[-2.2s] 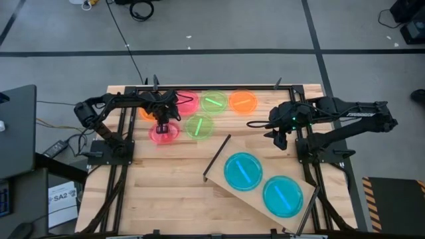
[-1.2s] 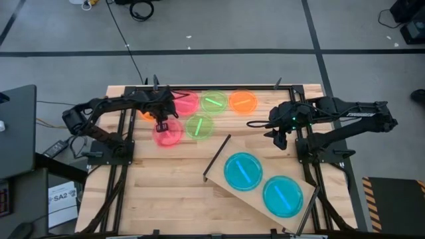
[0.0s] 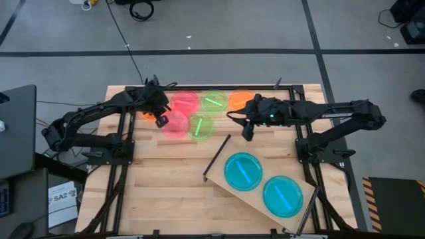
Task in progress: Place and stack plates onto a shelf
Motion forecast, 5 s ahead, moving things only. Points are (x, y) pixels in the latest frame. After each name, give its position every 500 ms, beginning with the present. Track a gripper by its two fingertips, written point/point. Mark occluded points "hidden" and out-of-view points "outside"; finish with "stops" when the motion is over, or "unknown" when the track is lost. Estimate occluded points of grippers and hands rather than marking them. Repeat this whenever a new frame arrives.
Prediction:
translucent pink plate: (175, 124) (186, 118) (198, 112) (203, 112) (203, 112) (203, 112) (204, 112) (205, 109) (210, 100) (218, 97) (236, 123)
robot's left gripper: (167, 110)/(167, 110) (178, 100)/(178, 100) (185, 101)/(185, 101) (189, 102)/(189, 102) stops
robot's right gripper: (233, 119)/(236, 112) (224, 112)/(228, 107) (216, 108)/(219, 103) (214, 108)/(218, 103) (216, 106)/(217, 105) (216, 105)/(217, 105) (216, 105)/(216, 105) (218, 100)/(218, 100) (223, 93)/(223, 93) (231, 86)/(231, 86) (249, 112)/(249, 112)

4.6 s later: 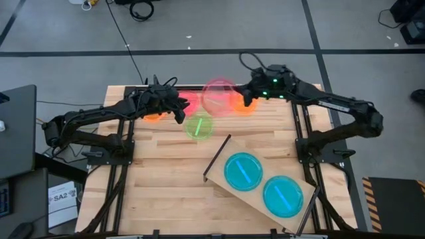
translucent pink plate: (220, 97) (240, 130) (240, 165) (242, 168) (243, 171) stops
robot's left gripper: (188, 100)/(190, 104) (188, 100)/(190, 104) (188, 100)/(190, 104) (188, 100)/(190, 104) (188, 100)/(190, 104) (188, 100)/(190, 104) (188, 100)/(190, 104) (188, 100)/(190, 104) (188, 100)/(190, 104) (189, 106)/(191, 109) (193, 121)/(193, 126)
robot's right gripper: (234, 89)/(234, 89) (250, 118)/(250, 118) (248, 149)/(248, 149) (250, 155)/(250, 155) (249, 156)/(249, 156) (249, 156)/(249, 156) (249, 157)/(250, 155) (249, 158)/(250, 154) (247, 155)/(249, 150) stops

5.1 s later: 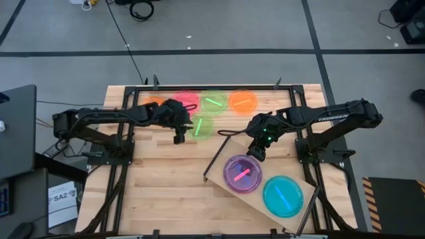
translucent green plate: (199, 126) (199, 126) (199, 126) (199, 126) (199, 126) (199, 126) (199, 126) (199, 125) (198, 124) (201, 118) (205, 110)
robot's left gripper: (193, 124)/(194, 128) (193, 131)/(194, 135) (194, 134)/(194, 138) (194, 136)/(194, 140) (195, 136)/(194, 141) (198, 137)/(197, 141) (198, 135)/(198, 139) (198, 137)/(198, 137) (198, 136)/(198, 136) (199, 132)/(199, 132) (199, 124)/(199, 124)
robot's right gripper: (247, 155)/(249, 150) (247, 155)/(249, 150) (247, 155)/(249, 150) (247, 155)/(249, 150) (247, 155)/(249, 150) (247, 155)/(249, 150) (246, 155)/(248, 150) (246, 155)/(248, 150) (246, 155)/(248, 150) (245, 152)/(247, 147) (240, 133)/(244, 130)

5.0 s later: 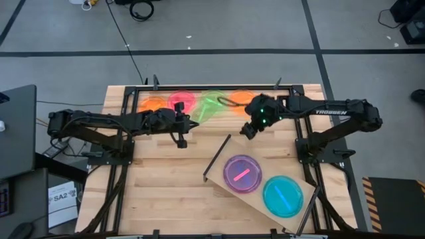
translucent green plate: (205, 110) (205, 110) (206, 112) (207, 112) (207, 111) (207, 108) (208, 102) (210, 96) (218, 80) (241, 97) (252, 130)
robot's right gripper: (240, 133)/(244, 130) (231, 107)/(234, 106) (221, 109)/(224, 109) (218, 108)/(221, 109) (219, 108)/(220, 108) (219, 108)/(220, 108) (220, 107)/(220, 107) (225, 95)/(225, 95) (233, 81)/(233, 81) (256, 96)/(256, 96) (279, 128)/(279, 128)

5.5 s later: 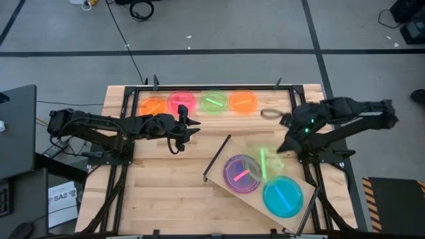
translucent green plate: (264, 164) (275, 189) (280, 197) stops
robot's left gripper: (201, 123)/(200, 129) (201, 123)/(200, 129) (201, 123)/(200, 129) (201, 123)/(200, 129) (201, 123)/(200, 129) (201, 123)/(200, 129) (201, 123)/(200, 129) (200, 122)/(200, 127) (195, 115)/(195, 120) (195, 119)/(196, 125) (196, 119)/(196, 125)
robot's right gripper: (277, 153)/(277, 153) (287, 176)/(287, 176) (292, 183)/(292, 183) (293, 183)/(293, 183) (294, 184)/(294, 182) (293, 185)/(294, 181) (294, 185)/(296, 180) (295, 185)/(296, 180) (291, 183)/(293, 178) (271, 154)/(275, 150) (267, 126)/(272, 122)

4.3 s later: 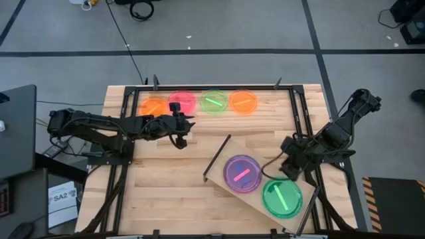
robot's right gripper: (280, 170)/(282, 165) (267, 132)/(271, 128) (269, 118)/(274, 115) (266, 110)/(271, 109) (261, 104)/(266, 105) (262, 105)/(266, 106) (257, 106)/(260, 108) (254, 106)/(257, 108) stops

